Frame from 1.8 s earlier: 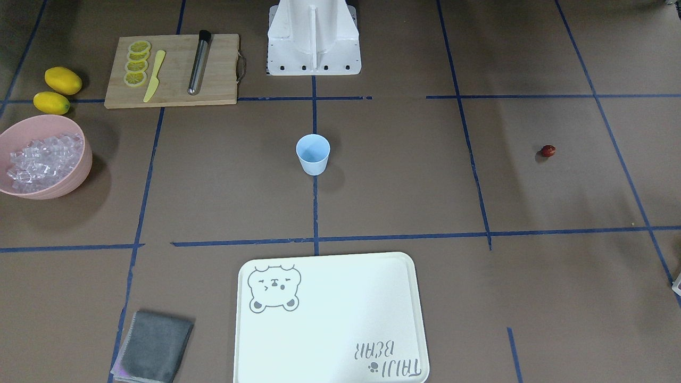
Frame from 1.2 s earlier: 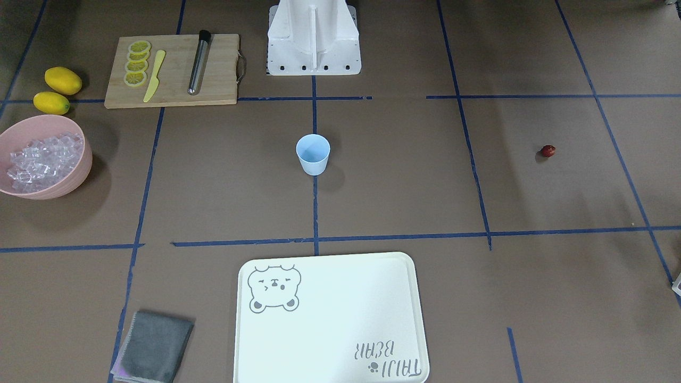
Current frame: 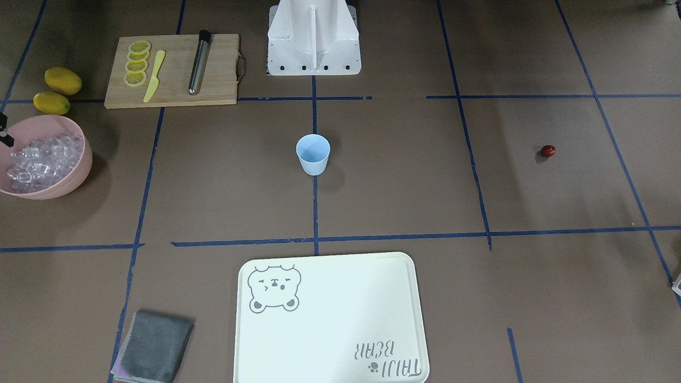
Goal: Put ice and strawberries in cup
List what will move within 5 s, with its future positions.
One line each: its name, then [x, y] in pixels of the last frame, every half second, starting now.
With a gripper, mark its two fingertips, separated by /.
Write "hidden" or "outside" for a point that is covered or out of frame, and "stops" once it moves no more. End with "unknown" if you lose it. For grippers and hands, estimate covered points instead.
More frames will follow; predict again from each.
clear ice cube: [18, 155] [18, 155] [18, 155] [18, 155] [16, 152] [14, 149] [39, 144] [93, 135] [172, 134] [256, 134] [311, 137]
left gripper: [0, 153]/[12, 145] [1, 157]/[32, 148] [3, 159]/[45, 149] [10, 155]/[48, 148] [8, 152]/[38, 146] [5, 149]/[28, 145] [29, 143]/[48, 140] [83, 135]/[101, 132] [163, 133]/[179, 131] [248, 132]/[263, 131] [303, 133]/[319, 131]

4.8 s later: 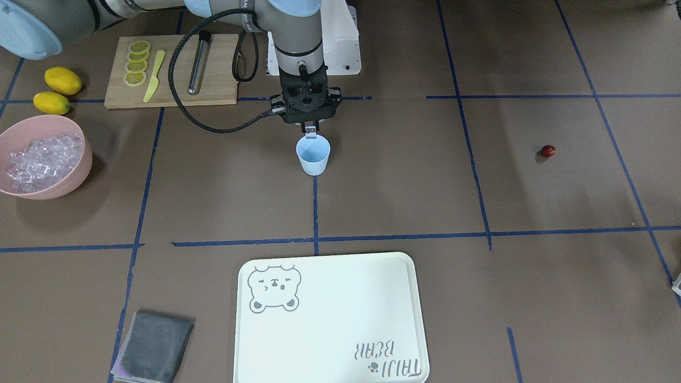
clear ice cube: [311, 134] [311, 143] [312, 152] [313, 161] stops
left gripper: [304, 132]/[317, 131] [300, 134]/[323, 132] [296, 136]/[330, 133] [292, 138]/[336, 134] [204, 156]/[251, 145] [113, 174]/[163, 157] [43, 175]/[93, 159] [1, 160]/[47, 152] [6, 167]/[54, 157] [12, 173]/[61, 162] [17, 174]/[62, 164]

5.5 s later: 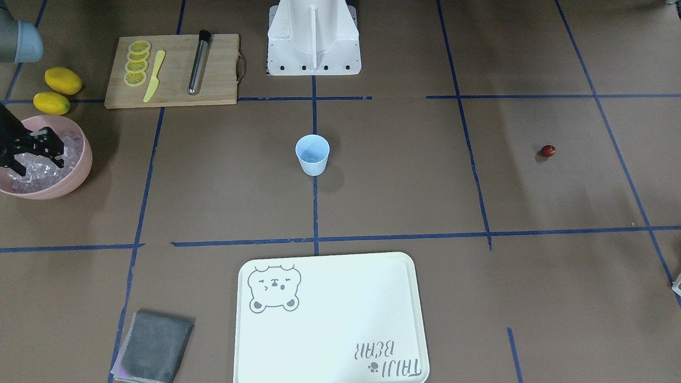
clear ice cube: [41, 166] [41, 166] [41, 166] [51, 158] [121, 141] [207, 129] [270, 128] [309, 132] [310, 143] [311, 153] [312, 157]
left gripper: [22, 174]/[62, 166] [27, 173]/[56, 166] [32, 171]/[50, 166] [43, 162]/[60, 158] [113, 146]/[131, 143] [199, 134]/[217, 130] [263, 133]/[279, 131] [301, 134]/[319, 133] [298, 140]/[324, 138] [296, 146]/[329, 143] [289, 149]/[330, 146]

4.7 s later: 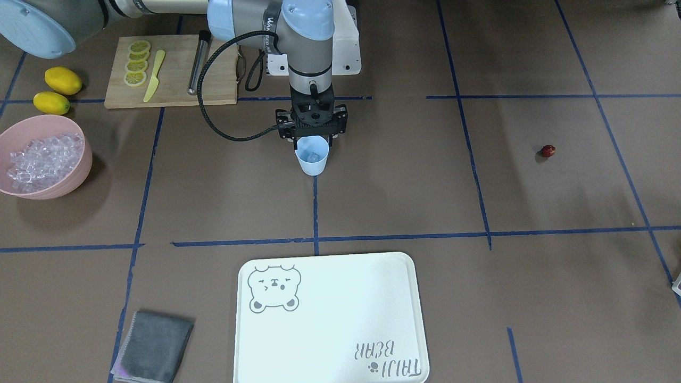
left gripper: [295, 148]/[331, 145] [286, 150]/[330, 147] [200, 149]/[247, 141] [105, 147]/[156, 134] [24, 147]/[76, 130] [25, 153]/[74, 138] [27, 159]/[72, 147] [31, 160]/[72, 149] [36, 158]/[73, 148] [44, 155]/[71, 149] [59, 151]/[76, 147]

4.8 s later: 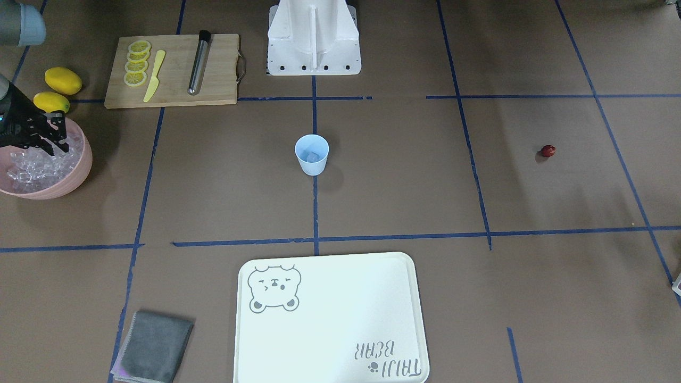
clear ice cube: [58, 152] [83, 144] [107, 136] [142, 130] [208, 131] [274, 132] [309, 137] [311, 147] [313, 157] stops
left gripper: [51, 153]/[67, 150] [75, 145]/[92, 142] [99, 138]/[116, 135] [133, 132]/[151, 129] [200, 133]/[217, 131] [267, 134]/[282, 132] [299, 135]/[319, 134] [295, 137]/[324, 135] [291, 139]/[329, 136] [234, 159]/[270, 155] [181, 177]/[215, 172]

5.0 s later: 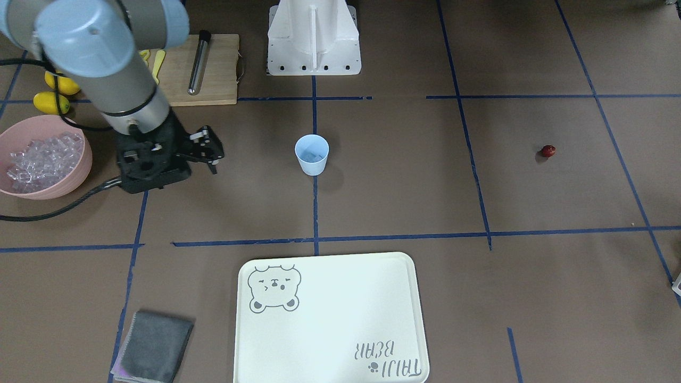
right gripper: outside outside outside outside [649, 133]/[678, 136] [600, 142]/[641, 143] [553, 151]/[591, 151] [545, 154]/[582, 155] [540, 154]/[571, 155] [538, 152]/[560, 153] [536, 151]/[552, 151]

